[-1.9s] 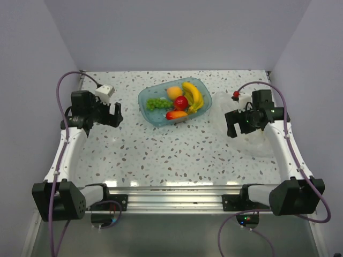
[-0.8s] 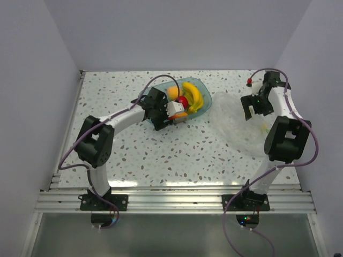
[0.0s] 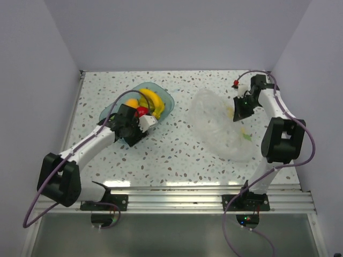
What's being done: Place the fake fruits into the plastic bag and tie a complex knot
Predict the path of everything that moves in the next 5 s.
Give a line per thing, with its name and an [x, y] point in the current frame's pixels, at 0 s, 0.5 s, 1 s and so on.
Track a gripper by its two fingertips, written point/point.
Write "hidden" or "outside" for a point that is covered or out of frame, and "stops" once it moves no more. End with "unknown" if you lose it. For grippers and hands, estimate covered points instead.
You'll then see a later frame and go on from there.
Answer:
clear plastic bag: [223, 125] [212, 128] [211, 128] [209, 127] [206, 127] [204, 128] stops
yellow banana bunch: [154, 102] [155, 106] [155, 105] [160, 100] [175, 86] [209, 114] [201, 129] [198, 132] stops
red apple: [141, 113] [139, 118] [140, 119] [139, 120] [139, 120] [139, 120] [139, 120] [139, 120] [139, 120] [141, 119] [146, 117]
robot's left gripper: [133, 134]/[138, 142] [138, 109]/[149, 121] [150, 110]/[159, 117] [155, 115]/[157, 116] [169, 100]/[172, 103] [203, 129]/[204, 133] [194, 142]/[195, 145] [190, 130]/[195, 144] [137, 95]/[150, 106] [133, 114]/[143, 124] [138, 118]/[142, 121]
robot's right gripper: [234, 121]/[234, 121] [227, 127]/[227, 127] [226, 126]/[226, 126] [224, 127]/[224, 127] [221, 127]/[221, 127] [219, 129]/[219, 129] [218, 126]/[218, 126] [219, 124]/[219, 124] [218, 127]/[218, 127] stops

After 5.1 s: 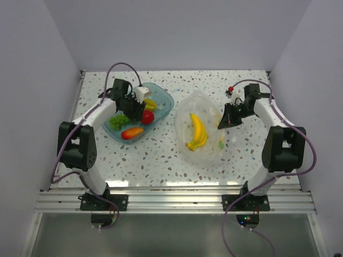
red apple: [147, 117] [145, 121] [142, 123] [145, 120] [200, 101] [215, 129] stops
orange with leaf: [131, 106] [131, 106] hidden [131, 106] [131, 106] [131, 106] [131, 106] [131, 106] [134, 106] [158, 105] [187, 104]
robot's left gripper: [138, 116]/[142, 119] [140, 109]/[152, 118] [141, 116]/[153, 125] [145, 111]/[155, 119] [201, 95]/[208, 108] [212, 115]/[221, 127] [146, 73]/[162, 81] [128, 97]/[141, 109] [127, 102]/[138, 114] [129, 97]/[139, 107] [184, 84]/[192, 98]
robot's right gripper: [218, 128]/[218, 128] [219, 128]/[219, 128] [218, 127]/[218, 127] [218, 127]/[218, 127] [218, 127]/[218, 127] [224, 124]/[224, 124] [225, 122]/[225, 122] stops

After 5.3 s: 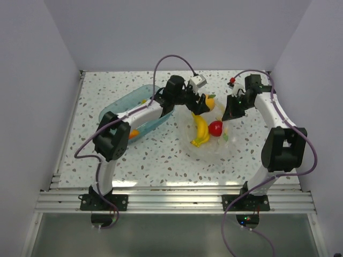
orange with leaf: [208, 103] [207, 115] [206, 117] [206, 117] [205, 117] [203, 118] stops
yellow starfruit: [148, 105] [148, 105] [149, 106] [149, 106] [150, 107] [151, 108] [154, 106] [178, 95] [207, 127] [202, 142] [200, 147]
robot's left gripper: [202, 100]/[210, 109] [203, 112]/[211, 121] [198, 104]/[206, 119] [151, 84]/[158, 101] [148, 97]/[150, 114] [147, 102]/[146, 117] [150, 103]/[149, 110] [163, 84]/[164, 93] [203, 122]/[202, 131] [198, 146]/[198, 157] [177, 105]/[181, 124]
robot's right gripper: [223, 120]/[223, 120] [226, 118]/[226, 118] [224, 118]/[224, 118] [223, 118]/[223, 118] [221, 122]/[221, 122] [216, 121]/[216, 121] [216, 119]/[216, 119] stops

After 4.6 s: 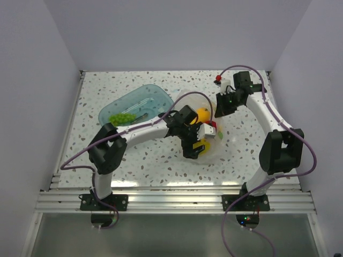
yellow banana bunch: [195, 130] [195, 130] [195, 130] [195, 130] [195, 130] [196, 131] [193, 132] [187, 132] stops
red apple: [210, 128] [210, 128] [210, 128] [210, 128] [210, 128] [210, 128] [209, 129] [207, 131] stops
red-orange mango: hidden [127, 132] [128, 132] [126, 127] [158, 99] [188, 107] [193, 110] [190, 112] stops
robot's left gripper: [197, 142]/[197, 158] [154, 99]/[160, 115] [124, 120]/[128, 134] [126, 125]/[128, 135] [157, 93]/[160, 106] [196, 101]/[197, 113] [192, 101]/[194, 112] [190, 93]/[194, 111] [133, 80]/[143, 97] [118, 105]/[124, 120] [119, 111]/[123, 124]

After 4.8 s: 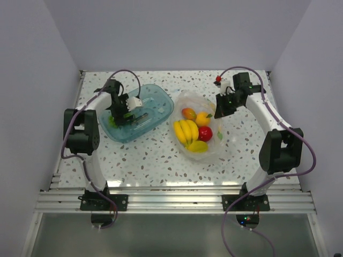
translucent blue tray: [137, 114] [125, 110] [112, 107] [98, 104] stops
clear plastic bag: [198, 126] [198, 126] [198, 126] [198, 126] [198, 126] [198, 126] [197, 125] [194, 121] [191, 119] stops
red apple: [205, 133] [205, 133] [205, 133] [205, 133] [205, 133] [204, 133] [204, 133] [201, 127] [198, 122] stops
orange with leaf: [203, 119] [203, 119] [203, 119] [203, 119] [203, 119] [203, 119] [202, 117] [197, 113] [190, 110] stops
yellow starfruit: [198, 146] [198, 146] [198, 146] [198, 146] [198, 146] [198, 146] [198, 145] [200, 140] [204, 133] stops
red-orange mango: [189, 114] [189, 114] [189, 114] [189, 114] [189, 114] hidden hidden [183, 111] [175, 111] stops
green grape bunch: [121, 120] [108, 117] [95, 114] [100, 103] [150, 87] [200, 116] [204, 127] [207, 124] [207, 119] stops
robot's left gripper: [119, 110]/[124, 124] [116, 113]/[118, 119] [85, 111]/[89, 115] [87, 106]/[92, 109] [157, 76]/[160, 81] [199, 120]/[200, 123] [199, 124]/[207, 131] [165, 85]/[175, 92] [154, 86]/[163, 92] [155, 88]/[163, 94] [157, 89]/[164, 94]
robot's right gripper: [215, 117]/[215, 117] [215, 117]/[215, 117] [215, 117]/[215, 117] [215, 117]/[215, 117] [215, 117]/[215, 117] [216, 114]/[216, 114] [214, 112]/[214, 112] [209, 103]/[209, 103] [191, 97]/[202, 92] [225, 101]/[238, 101] [220, 132]/[228, 137]

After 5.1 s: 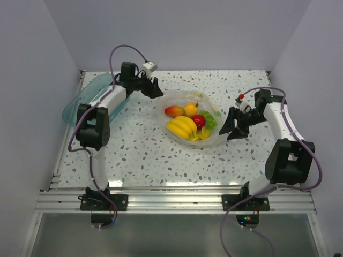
clear plastic bag: [191, 119] [191, 119] [194, 116] [198, 104] [222, 111] [233, 116] [233, 117] [233, 117] [230, 115] [206, 100] [192, 120]
yellow banana bunch: [182, 128] [182, 128] [189, 128] [192, 119] [217, 129] [229, 134] [229, 135] [229, 135] [225, 133] [196, 118] [187, 136]
red apple: [198, 122] [198, 122] [201, 119] [202, 112] [223, 119] [230, 125] [230, 125] [230, 126] [230, 126] hidden hidden
orange with leaf: [190, 110] [190, 110] [191, 110] [190, 107] [211, 113] [221, 116] [221, 116] [221, 116] [217, 115] [191, 107] [181, 122]
yellow starfruit: [204, 133] [204, 133] [211, 132] [217, 121] [241, 123] [249, 127] [248, 127] [248, 127] [244, 127] [215, 125] [206, 144]
red-orange mango: [175, 111] [175, 111] [176, 114] [176, 111] [197, 125] [207, 132] [207, 132] [207, 132] [203, 130] [172, 112] [161, 130]
green grape bunch: [208, 119] [208, 119] [210, 114] [212, 110] [229, 111] [237, 112] [237, 112] [237, 112] [235, 112] [214, 112] [204, 128]
robot's left gripper: [157, 89]/[164, 94] [159, 90]/[164, 94] [159, 91]/[159, 91] [151, 74]/[151, 74] [136, 68]/[137, 68] [169, 109]/[178, 121] [199, 119]/[206, 124] [210, 114]/[216, 118] [210, 119]/[214, 121] [180, 79]/[180, 79] [151, 78]/[151, 78]
robot's right gripper: [219, 133]/[227, 138] [215, 132]/[220, 136] [230, 114]/[230, 114] [244, 92]/[244, 92] [262, 84]/[262, 84] [257, 99]/[257, 99] [255, 103]/[255, 103] [256, 102]/[256, 102] [255, 102]/[255, 102] [262, 92]/[262, 92] [256, 95]/[256, 95]

